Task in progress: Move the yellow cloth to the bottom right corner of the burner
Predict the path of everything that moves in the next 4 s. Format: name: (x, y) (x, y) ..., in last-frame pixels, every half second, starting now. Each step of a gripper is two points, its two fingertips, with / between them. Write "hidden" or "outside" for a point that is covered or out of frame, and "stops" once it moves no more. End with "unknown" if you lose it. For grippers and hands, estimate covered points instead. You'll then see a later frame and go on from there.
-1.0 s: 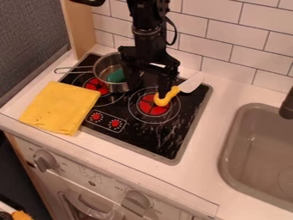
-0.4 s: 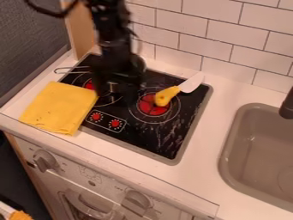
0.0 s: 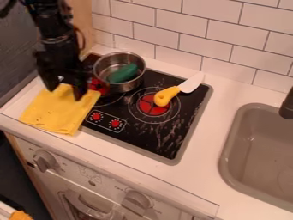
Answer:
yellow cloth: (60, 107) (70, 112) (80, 116) (107, 132) (124, 137) (145, 139) (168, 162) (167, 165) (148, 151)
black robot gripper: (52, 90)/(78, 100) (59, 96)/(86, 105) (67, 103)/(95, 111) (97, 121)/(127, 130) (115, 128)/(149, 135) (134, 130)/(172, 139) (163, 153)/(201, 167) (158, 157)/(195, 170) (129, 145)/(164, 154)

